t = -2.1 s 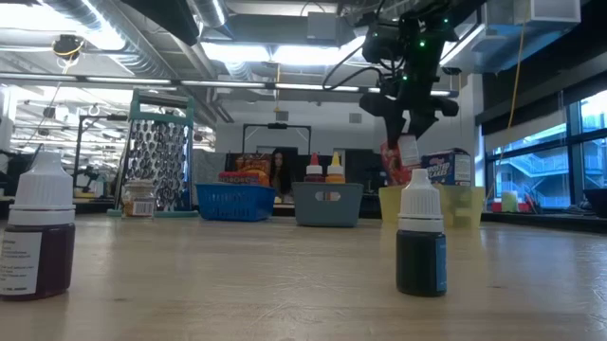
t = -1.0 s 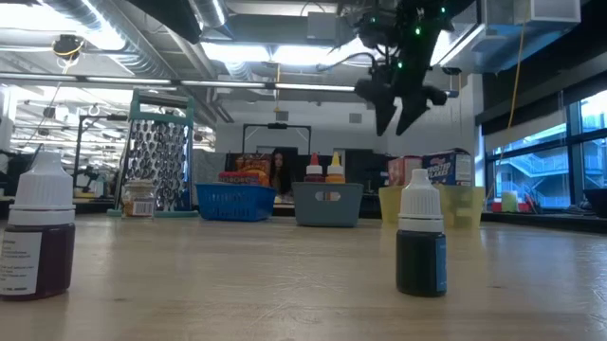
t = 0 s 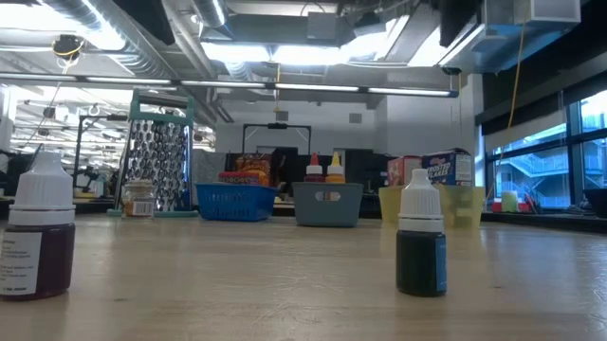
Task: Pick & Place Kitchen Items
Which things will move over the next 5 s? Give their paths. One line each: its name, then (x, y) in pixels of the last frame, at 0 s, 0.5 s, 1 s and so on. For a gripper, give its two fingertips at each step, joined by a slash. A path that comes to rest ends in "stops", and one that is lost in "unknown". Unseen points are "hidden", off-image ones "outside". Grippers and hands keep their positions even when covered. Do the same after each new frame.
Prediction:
robot's left gripper: (175, 55)/(168, 52) (190, 52)/(187, 50) (191, 51)/(187, 51) (191, 52)/(185, 52) (190, 53)/(184, 52) (190, 53)/(184, 52) (191, 53)/(184, 51) (185, 69)/(177, 71) (196, 63)/(184, 63) stops
robot's right gripper: (450, 29)/(444, 48) outside/(556, 3) outside outside outside outside outside outside stops

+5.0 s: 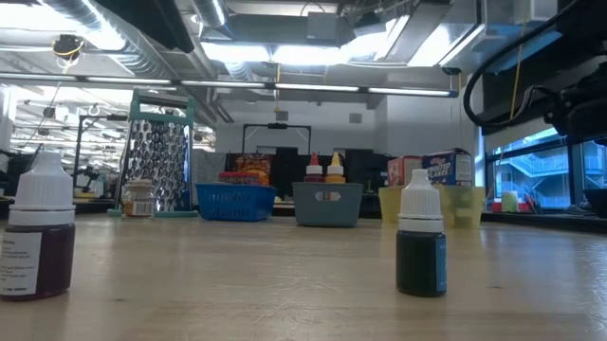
small dark bottle: hidden hidden hidden hidden hidden (601, 176) (476, 117) (401, 116) (354, 135) (344, 160) (340, 171)
robot's left gripper: (195, 64)/(181, 63) (196, 63)/(182, 62) (196, 63)/(182, 61) (196, 63)/(182, 61) (196, 63)/(183, 61) (190, 65)/(171, 58) (197, 59)/(177, 51) (190, 66)/(168, 61) (171, 57)/(154, 50) (166, 46)/(150, 36) (155, 45)/(138, 33)
robot's right gripper: outside outside outside outside outside outside (474, 105)/(479, 109) (381, 77)/(385, 82) (358, 136)/(363, 138) (345, 154)/(350, 156) (340, 165)/(345, 167)

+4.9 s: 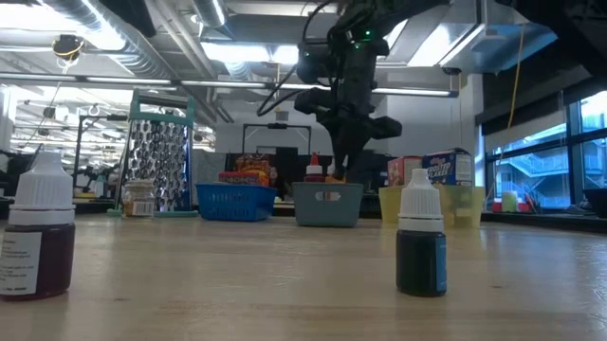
small dark bottle: (340, 170) (341, 177) (340, 183) (338, 191) (338, 192) (339, 195) (338, 197) (338, 197) (339, 197) hidden hidden
robot's right gripper: (340, 165)/(346, 167) (343, 171)/(349, 173) (342, 182)/(348, 183) (342, 191)/(348, 192) (341, 193)/(347, 194) (344, 199)/(350, 199) stops

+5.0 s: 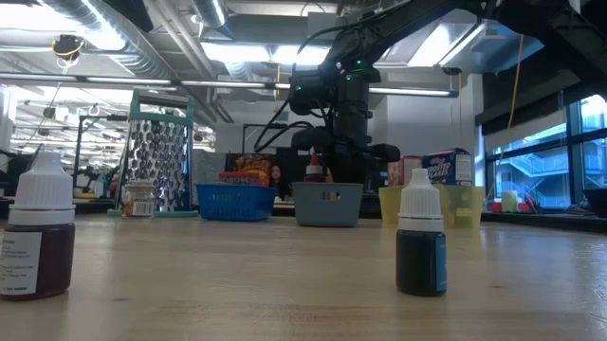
robot's left gripper: (154, 42)/(138, 27) (154, 42)/(138, 27) (154, 42)/(137, 27) (152, 42)/(135, 27) (151, 43)/(134, 27) (141, 44)/(119, 24) (147, 44)/(126, 27) (162, 41)/(141, 29) (164, 53)/(141, 53) (148, 77)/(124, 74) (145, 108)/(129, 92)
robot's right gripper: (342, 198)/(350, 199) (339, 198)/(352, 199) (338, 196)/(351, 197) (344, 186)/(357, 187) (337, 149)/(349, 151) (338, 55)/(346, 66) outside outside outside outside outside

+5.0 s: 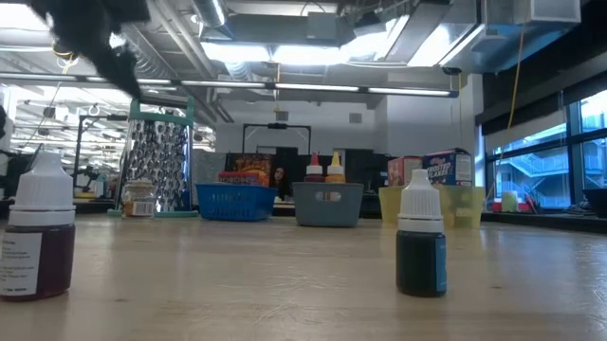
small glass honey jar: (138, 200) (138, 200) (138, 200) (138, 200) (138, 200) (138, 200) (138, 201) (176, 164) (224, 144) (248, 157) (247, 166)
robot's left gripper: (145, 108)/(129, 92) (140, 158)/(155, 149) (128, 187)/(150, 182) (137, 204)/(158, 202) (128, 216)/(150, 216) (138, 218)/(156, 217) (138, 219)/(148, 218) (174, 190)/(181, 185) (232, 147)/(242, 140) (254, 174)/(264, 172) (241, 176)/(257, 174)

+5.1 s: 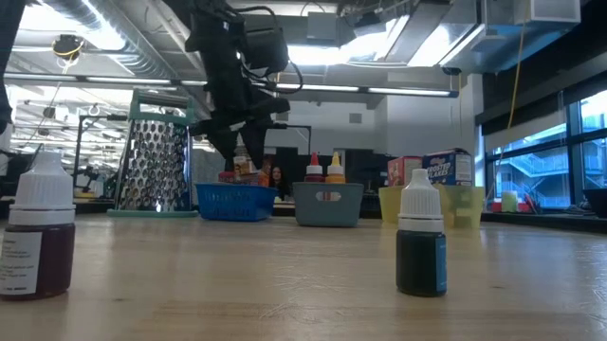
small glass honey jar: (246, 168) (245, 171) (245, 171) (246, 185) (247, 186) (247, 190) (247, 194) stops
robot's left gripper: (241, 178)/(258, 176) (242, 187)/(260, 184) (241, 187)/(260, 185) (240, 207)/(260, 206) (242, 207)/(261, 206) (243, 207)/(266, 205) (252, 193)/(275, 187) (260, 140)/(280, 128) (226, 99)/(236, 78) (169, 68)/(148, 36) (163, 73)/(136, 46)
robot's right gripper: outside (494, 3)/(493, 5) (493, 18)/(492, 20) (499, 22)/(496, 23) stops

